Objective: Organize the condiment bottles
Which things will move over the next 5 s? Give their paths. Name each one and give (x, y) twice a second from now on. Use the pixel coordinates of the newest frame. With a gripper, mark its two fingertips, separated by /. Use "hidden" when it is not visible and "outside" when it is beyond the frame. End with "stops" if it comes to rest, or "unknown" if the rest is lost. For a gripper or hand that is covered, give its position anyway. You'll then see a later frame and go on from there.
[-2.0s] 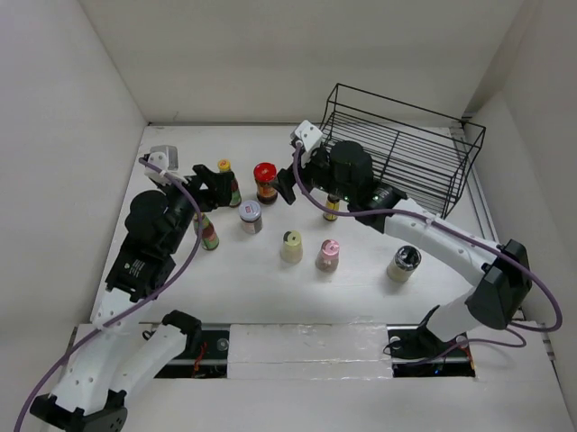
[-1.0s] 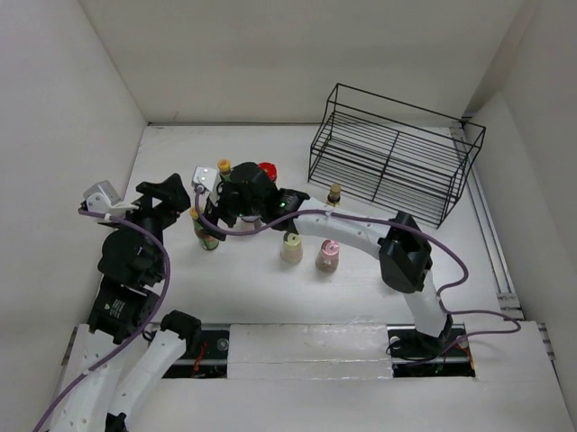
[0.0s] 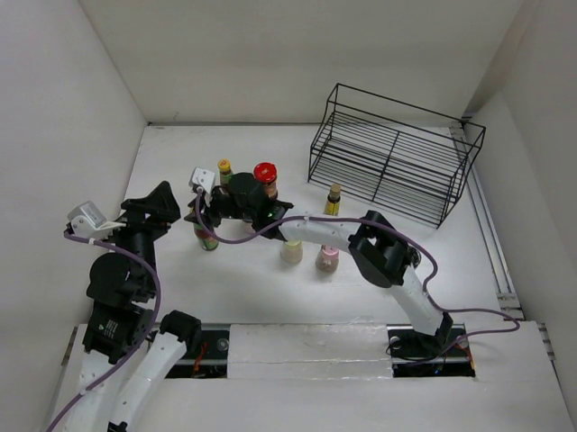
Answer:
green-label sauce bottle: (205, 229) (241, 181) (300, 97) (335, 80) (356, 74) (350, 89) (348, 98) stops
robot's left gripper: (140, 199)/(164, 181) (137, 200)/(160, 183) (150, 195)/(175, 180) (159, 191)/(185, 178) (161, 189)/(187, 176) (161, 188)/(188, 175) (162, 188)/(188, 176) stops
robot's right gripper: (184, 218)/(188, 206) (193, 181)/(198, 167) (290, 53)/(301, 44) (342, 25)/(355, 20) (353, 29)/(365, 26) (344, 63)/(354, 61) (336, 65)/(363, 56) (316, 88)/(327, 82) (268, 180)/(287, 161) (256, 178)/(274, 158) (255, 182)/(267, 167)

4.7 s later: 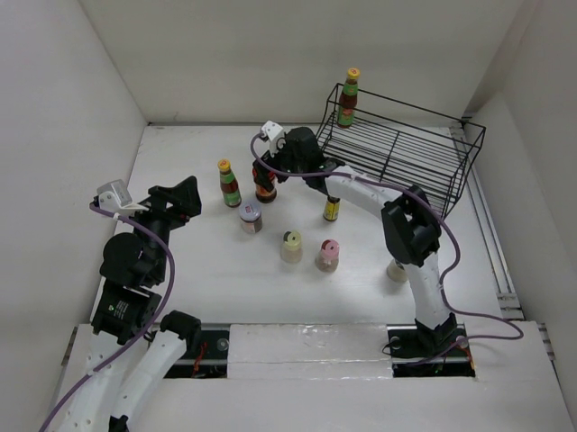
red-lid sauce jar: (264, 182) (270, 176) (319, 128) (379, 77) (384, 82) (378, 94) (373, 111) stops
robot's right gripper: (255, 180)/(272, 161) (256, 182)/(269, 167) (306, 112)/(326, 96) (376, 67)/(400, 59) (377, 73)/(399, 66) (371, 86)/(392, 80) (366, 100)/(388, 94) (371, 85)/(396, 77) (318, 159)/(340, 148) (324, 180)/(347, 171) (325, 188)/(339, 183)

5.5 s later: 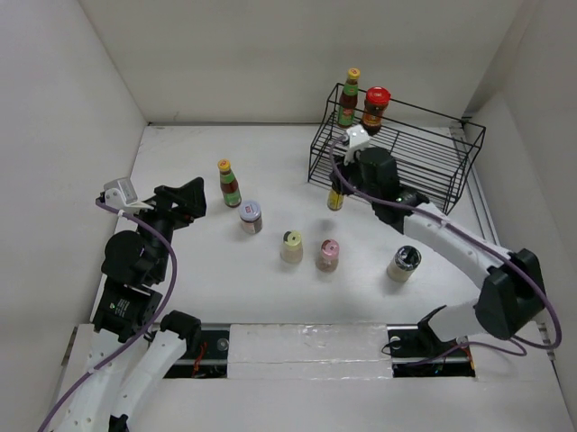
small yellow-label bottle: (337, 191) (399, 101) (416, 94) (409, 109) (403, 117) (403, 117) (403, 117) (403, 117) hidden hidden hidden
green-label sauce bottle: (229, 184) (229, 184) (229, 184) (229, 184) (229, 184) (229, 184) (229, 184) (229, 184) (247, 160) (280, 118) (316, 88)
robot's left gripper: (172, 187)/(199, 177) (172, 187)/(199, 177) (172, 187)/(199, 177) (172, 187)/(199, 177) (172, 187)/(199, 177) (172, 187)/(199, 177) (169, 188)/(195, 176) (158, 191)/(184, 178) (159, 191)/(185, 179) (161, 190)/(187, 179) (165, 191)/(191, 179)
robot's right gripper: (332, 173)/(341, 169) (412, 61)/(425, 59) (419, 68)/(430, 67) (408, 81)/(418, 80) (401, 94)/(411, 93) (397, 89)/(420, 86) (313, 99)/(333, 82) (231, 188)/(241, 162) (217, 172)/(222, 160) (221, 157)/(227, 148) (314, 59)/(325, 50)

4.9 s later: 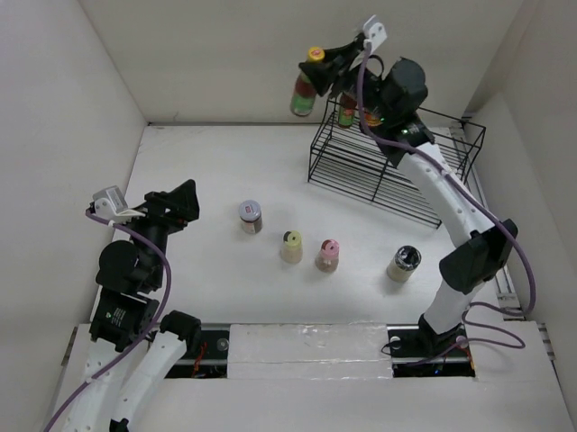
green-label sauce bottle: (307, 84) (344, 105) (342, 114) (336, 118) stops
white-lid jar: (251, 217) (251, 217) (251, 217) (251, 217) (251, 217) (251, 217) (251, 217) (251, 217) (254, 212) (278, 182) (320, 161)
robot's right gripper: (298, 63)/(308, 53) (337, 80)/(348, 74) (333, 99)/(343, 94) (330, 96)/(340, 92) (328, 98)/(352, 90) (316, 112)/(319, 109) (257, 226)/(272, 203) (246, 227)/(260, 205) (243, 219)/(252, 202) (278, 166)/(292, 150) (355, 131)/(374, 122)

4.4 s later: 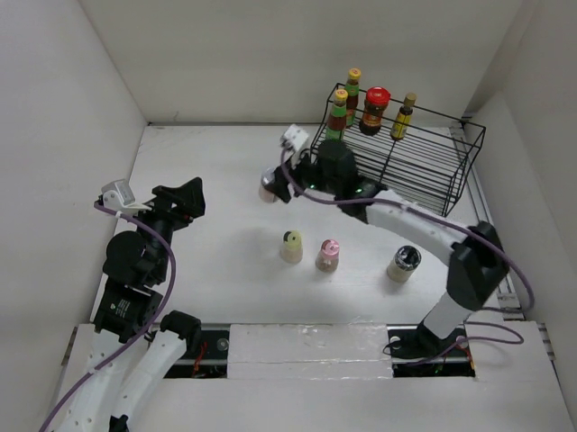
white-lid jar: (270, 185) (313, 164) (355, 143) (361, 140) stops
black-lid seasoning jar: (403, 264) (403, 264) (403, 264) (403, 264) (403, 264) (403, 263) (403, 262) (396, 202) (401, 165) (396, 148) (388, 145)
robot's left gripper: (171, 189)/(197, 178) (171, 189)/(198, 178) (171, 189)/(198, 178) (171, 189)/(198, 178) (177, 189)/(204, 180) (173, 193)/(198, 187) (169, 195)/(194, 191) (169, 195)/(195, 190) (170, 194)/(196, 187) stops
robot's right gripper: (266, 184)/(279, 167) (351, 129)/(370, 120) (353, 131)/(372, 125) (350, 126)/(376, 117) (386, 182)/(418, 183) (395, 247)/(429, 254) (397, 253)/(421, 258) (391, 207)/(416, 207) (399, 139)/(423, 137) (391, 130)/(412, 127) (377, 134)/(404, 130)

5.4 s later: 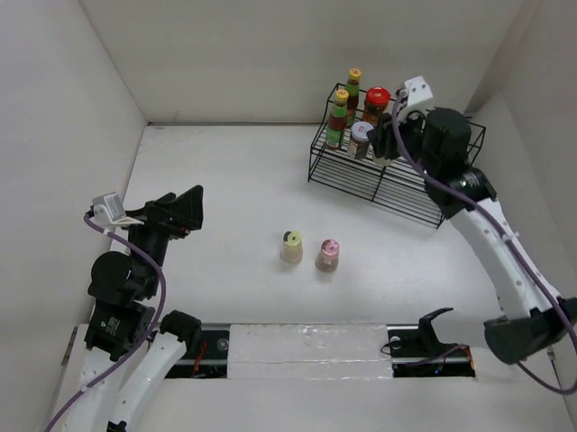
yellow-lid shaker: (291, 247) (291, 247) (291, 247) (316, 215) (392, 155) (421, 159) (416, 157) stops
pink-lid shaker: (328, 256) (328, 256) (328, 256) (328, 256) (328, 256) (328, 256) (328, 256) (328, 256) (328, 256) (333, 241) (408, 180)
robot's left gripper: (172, 192)/(199, 185) (178, 189)/(205, 181) (180, 189)/(208, 180) (181, 189)/(209, 181) (183, 189)/(210, 181) (184, 189)/(211, 182) stops
robot's right gripper: (368, 131)/(382, 125) (284, 259)/(297, 231) (283, 252)/(296, 228) (297, 212)/(308, 199) (409, 149)/(429, 145) (413, 153)/(431, 152) (400, 152)/(430, 149) (343, 225)/(369, 208) (321, 273)/(341, 253) (319, 249)/(331, 239) (401, 154)/(423, 152)

